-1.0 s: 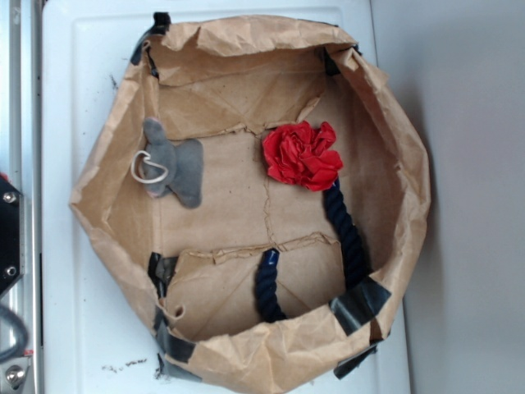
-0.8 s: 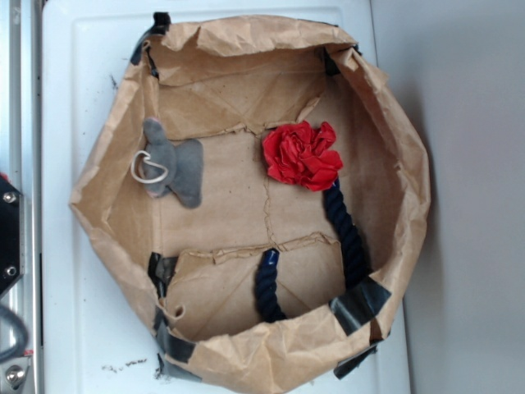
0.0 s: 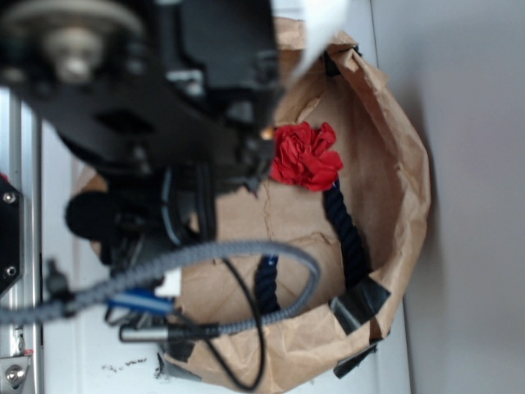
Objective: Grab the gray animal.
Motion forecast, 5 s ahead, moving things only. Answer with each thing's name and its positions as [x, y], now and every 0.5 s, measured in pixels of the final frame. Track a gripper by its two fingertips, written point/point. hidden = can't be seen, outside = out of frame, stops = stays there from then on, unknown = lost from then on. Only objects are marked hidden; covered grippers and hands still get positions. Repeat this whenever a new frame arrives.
black robot gripper: [160, 246]/[160, 90] [172, 241]/[175, 94] [226, 215]/[242, 115] [208, 232]/[240, 151] [209, 238]/[246, 157] [219, 235]/[256, 149] [187, 212]/[224, 125] [156, 190]/[192, 103] [175, 189]/[207, 103] [170, 202]/[193, 115] [183, 211]/[187, 123]

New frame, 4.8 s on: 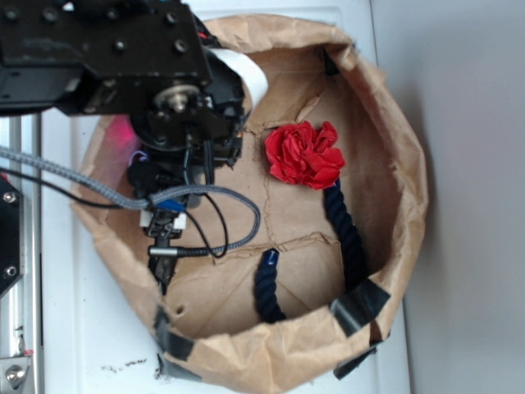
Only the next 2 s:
black robot gripper: [168, 215]/[176, 127] [195, 208]/[197, 121] [186, 212]/[192, 128] [182, 215]/[190, 137] [178, 207]/[185, 146]

